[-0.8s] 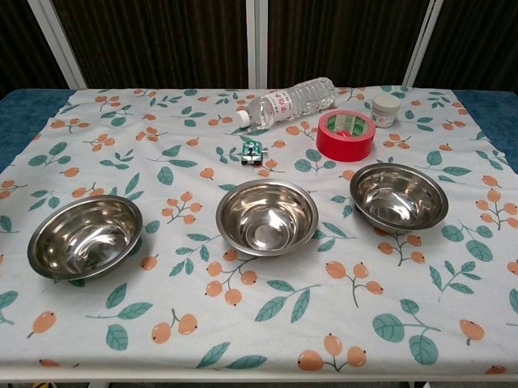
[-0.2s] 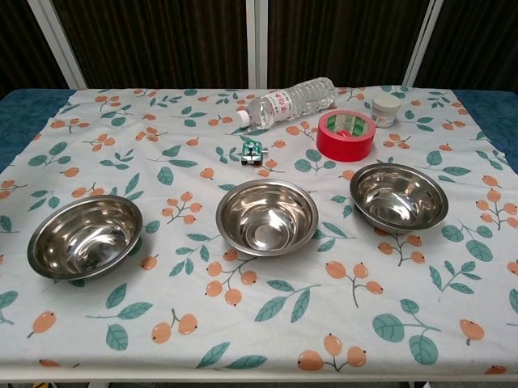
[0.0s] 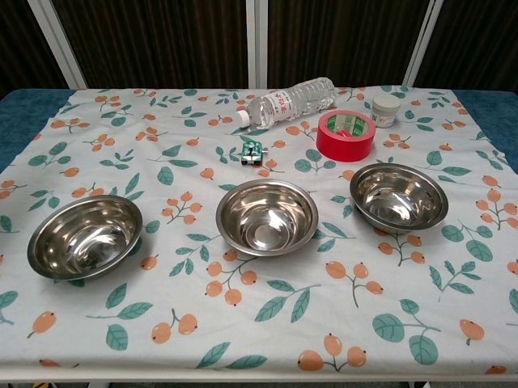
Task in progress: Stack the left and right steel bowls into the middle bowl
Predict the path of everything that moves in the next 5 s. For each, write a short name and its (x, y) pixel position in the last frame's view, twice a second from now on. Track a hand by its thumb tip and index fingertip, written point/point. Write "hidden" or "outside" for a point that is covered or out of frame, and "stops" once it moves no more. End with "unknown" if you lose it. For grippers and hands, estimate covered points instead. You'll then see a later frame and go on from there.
steel bowl: (398, 198) (398, 198) (398, 198) (398, 196) (403, 194) (390, 183) (343, 153) (299, 193) (269, 217) (265, 218) (265, 218)
right robot hand: outside (479, 228)/(452, 188) (436, 234)/(412, 200) (417, 232)/(405, 217) (415, 228)/(410, 221) (406, 206)/(397, 194) (367, 170)/(356, 157) (335, 212)/(321, 193) (335, 228)/(301, 192) (405, 169)/(363, 111) outside

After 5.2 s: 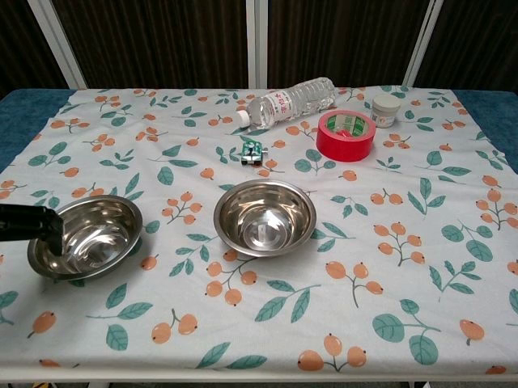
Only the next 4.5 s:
steel bowl: (85, 238) (85, 238) (85, 238) (83, 238) (83, 235) (157, 181) (251, 174) (273, 200) (265, 217) (265, 217)
left robot hand: (0, 293)/(58, 254) (33, 290)/(87, 250) (49, 277)/(61, 262) (49, 279)/(53, 267) (44, 278)/(50, 265) (115, 226)/(123, 212) (209, 214)/(216, 201) (230, 234)/(240, 220) (160, 212)/(228, 176) (14, 161)/(34, 74)

